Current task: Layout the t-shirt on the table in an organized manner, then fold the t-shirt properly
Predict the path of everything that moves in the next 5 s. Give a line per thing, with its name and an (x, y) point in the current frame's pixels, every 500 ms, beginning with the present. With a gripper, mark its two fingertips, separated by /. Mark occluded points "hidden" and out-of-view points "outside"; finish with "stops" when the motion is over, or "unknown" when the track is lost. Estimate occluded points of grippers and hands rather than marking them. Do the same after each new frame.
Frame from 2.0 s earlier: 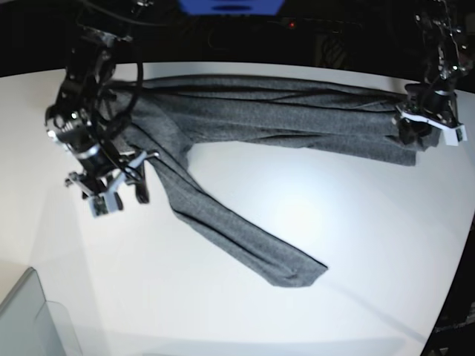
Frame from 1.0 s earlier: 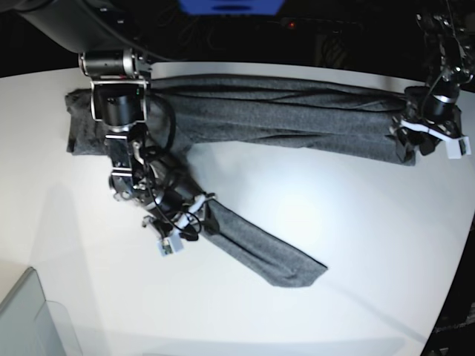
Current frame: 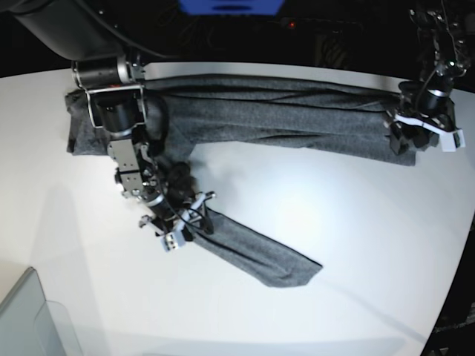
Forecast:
grey long-sleeved t-shirt: (233, 136) (233, 136) (240, 131) (248, 124) (250, 121) (251, 121) (251, 121) (252, 121) stops
robot's left gripper: (413, 147)/(394, 153) (414, 149)/(394, 155) (416, 161)/(396, 166) (416, 161)/(396, 166) (427, 180)/(407, 186) (402, 210)/(383, 216) (353, 217)/(332, 220) (321, 197)/(283, 199) (309, 194)/(266, 187) (294, 186)/(283, 185) (316, 204)/(315, 204)
robot's right gripper: (210, 226)/(192, 232) (210, 219)/(208, 220) (253, 200)/(251, 202) (309, 156)/(307, 158) (308, 124)/(306, 127) (308, 107)/(306, 109) (307, 94)/(290, 115) (277, 96)/(260, 116) (267, 102)/(249, 122) (253, 110)/(234, 129) (234, 120)/(214, 137)

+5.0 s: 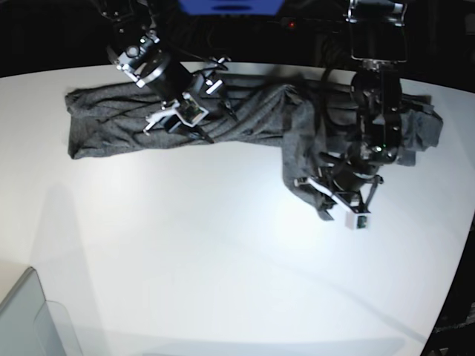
grey long-sleeved t-shirt: (255, 122) (254, 118) (252, 117) (251, 116) (249, 116) (249, 116) (249, 116) (249, 116) (248, 116) (247, 116) (241, 118)
robot's left gripper: (316, 204)/(315, 204) (378, 185)/(378, 185) (415, 160)/(415, 161) (408, 134)/(408, 134) (432, 123)/(413, 129) (441, 128)/(408, 139) (440, 129)/(408, 141) (425, 132)/(393, 142) (415, 135)/(402, 139) (410, 136)/(406, 138) (427, 142)/(422, 143)
robot's right gripper: (234, 120)/(214, 137) (228, 122)/(208, 140) (229, 123)/(208, 140) (228, 124)/(207, 141) (215, 130)/(194, 146) (200, 137)/(178, 151) (200, 136)/(178, 150) (199, 136)/(175, 151) (155, 143)/(127, 153) (154, 128)/(127, 134) (156, 118)/(130, 124)

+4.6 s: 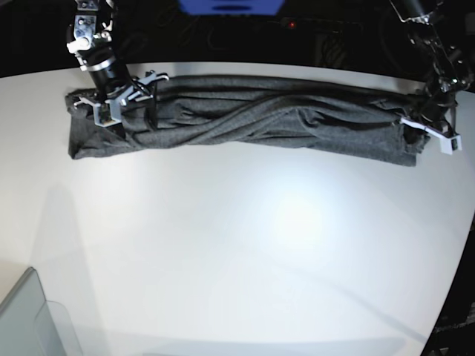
grey long-sleeved t-shirt: (246, 116) (240, 118) (234, 119) (227, 120) (221, 119) (215, 119) stops
robot's left gripper: (413, 136)/(408, 137) (429, 150)/(425, 151) (406, 166)/(400, 166) (302, 154)/(296, 152) (246, 134)/(240, 130) (238, 124)/(232, 120) (228, 124)/(210, 108) (256, 149)/(236, 135) (300, 145)/(280, 135) (318, 151)/(298, 144) (313, 159)/(293, 152)
robot's right gripper: (154, 127)/(127, 134) (157, 118)/(131, 124) (147, 126)/(121, 131) (134, 127)/(108, 131) (132, 127)/(106, 131) (132, 127)/(106, 131) (132, 127)/(106, 131) (132, 127)/(106, 131) (109, 144)/(81, 144) (107, 131)/(81, 130) (123, 122)/(97, 121)

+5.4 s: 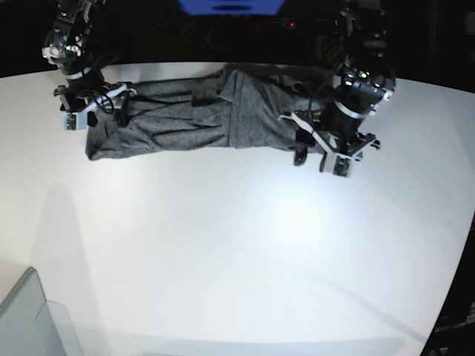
grey long-sleeved t-shirt: (216, 115) (218, 116) (222, 115) (230, 116) (244, 117) (258, 118) (281, 109) (286, 106) (284, 105) stops
robot's left gripper: (316, 167)/(294, 160) (341, 165)/(319, 159) (357, 164)/(335, 160) (417, 156)/(397, 158) (450, 154)/(430, 157) (448, 141)/(429, 143) (446, 126)/(427, 128) (445, 123)/(425, 125) (444, 125)/(424, 126) (395, 155)/(366, 152) (350, 141)/(306, 129)
robot's right gripper: (123, 123)/(97, 122) (116, 131)/(112, 130) (123, 132)/(121, 132) (151, 149)/(148, 150) (175, 146)/(173, 147) (260, 134)/(258, 136) (334, 111)/(332, 113) (346, 101)/(345, 103) (355, 95)/(341, 118) (290, 115)/(271, 134) (255, 126)/(235, 142)

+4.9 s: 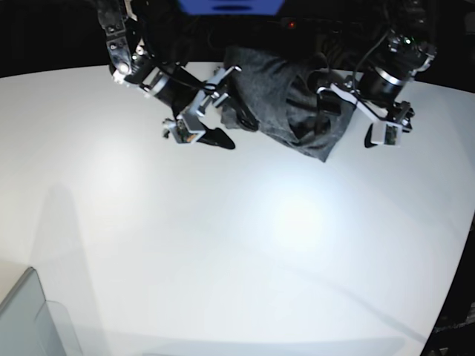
grey long-sleeved t-shirt: (284, 102) (284, 102) (284, 102) (284, 102) (286, 107) (289, 112) (295, 119) (295, 116) stops
robot's left gripper: (361, 143)/(316, 132) (329, 134)/(308, 127) (337, 124)/(308, 114) (323, 129)/(321, 128) (322, 159)/(320, 158) (339, 171)/(338, 171) (353, 186)/(339, 184) (385, 158)/(355, 156) (375, 108)/(348, 107) (354, 103)/(326, 99) (334, 97)/(331, 97)
robot's right gripper: (255, 126)/(235, 142) (255, 126)/(235, 142) (254, 127)/(234, 143) (252, 127)/(232, 143) (230, 139)/(209, 153) (229, 138)/(209, 152) (229, 137)/(209, 151) (230, 139)/(209, 153) (230, 144)/(209, 158) stops

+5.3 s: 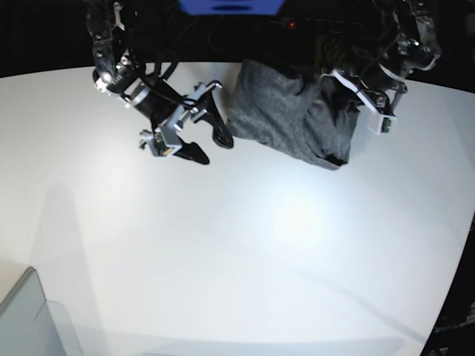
grey long-sleeved t-shirt: (293, 113) (303, 115) (315, 119) (326, 124) (334, 127) (334, 126) (333, 126) (327, 123) (327, 129) (301, 153) (272, 160)
robot's left gripper: (337, 106)/(335, 105) (354, 104)/(352, 104) (382, 140)/(380, 139) (395, 144)/(393, 144) (422, 154)/(385, 151) (438, 176)/(397, 169) (396, 181)/(358, 172) (380, 162)/(344, 151) (360, 163)/(349, 160) (310, 192)/(303, 188) (254, 218)/(248, 213)
robot's right gripper: (230, 143)/(209, 158) (228, 146)/(207, 160) (229, 145)/(208, 159) (230, 139)/(210, 153) (230, 137)/(209, 152) (228, 138)/(208, 153) (229, 134)/(209, 149) (226, 133)/(205, 148) (225, 134)/(204, 149) (218, 128)/(197, 143) (202, 135)/(181, 149)

